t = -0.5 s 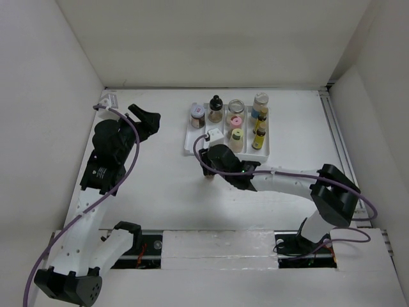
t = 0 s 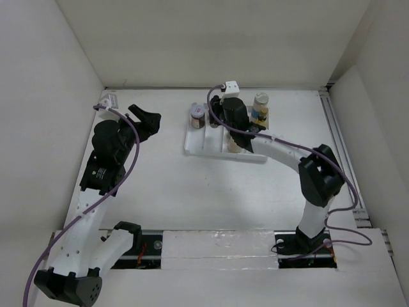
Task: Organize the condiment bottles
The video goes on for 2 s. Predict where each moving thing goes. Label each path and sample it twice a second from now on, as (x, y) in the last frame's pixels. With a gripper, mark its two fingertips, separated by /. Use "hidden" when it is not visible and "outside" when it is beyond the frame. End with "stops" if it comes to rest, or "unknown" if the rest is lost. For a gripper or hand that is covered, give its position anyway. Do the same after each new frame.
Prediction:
small dark-capped spice jar: (214, 118) (212, 127) stops
robot's left gripper: (143, 121)/(158, 114) (144, 121)/(159, 114) (144, 121)/(161, 114) (149, 121)/(165, 115) (157, 122)/(172, 119)
robot's right gripper: (210, 110)/(219, 109) (207, 119)/(218, 117) (207, 106)/(227, 102) (234, 114)/(255, 108) (231, 162)/(244, 142)

